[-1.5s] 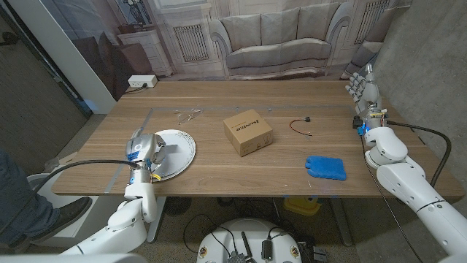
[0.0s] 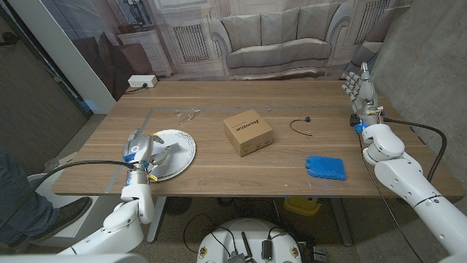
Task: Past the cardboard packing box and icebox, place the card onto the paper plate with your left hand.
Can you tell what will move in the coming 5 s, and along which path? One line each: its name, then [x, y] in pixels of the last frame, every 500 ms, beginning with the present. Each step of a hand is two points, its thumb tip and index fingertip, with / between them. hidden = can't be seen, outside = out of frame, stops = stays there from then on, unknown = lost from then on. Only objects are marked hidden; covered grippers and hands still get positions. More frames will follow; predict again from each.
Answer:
left robot hand: [169, 148]/[163, 142] [169, 148]/[160, 139] [171, 145]/[157, 136] [171, 147]/[150, 134] [172, 148]/[148, 132] [173, 148]/[146, 131] [174, 146]/[145, 132] [174, 143]/[144, 133] [174, 141]/[144, 132] stops

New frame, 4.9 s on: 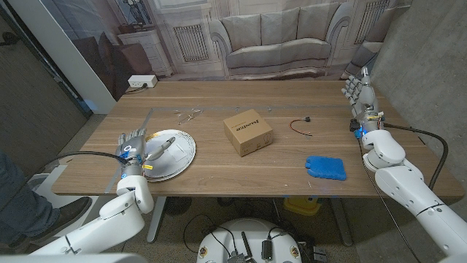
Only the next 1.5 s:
left robot hand: [174, 139]/[144, 129] [173, 133]/[144, 123] [172, 127]/[143, 117] [171, 121]/[142, 110]

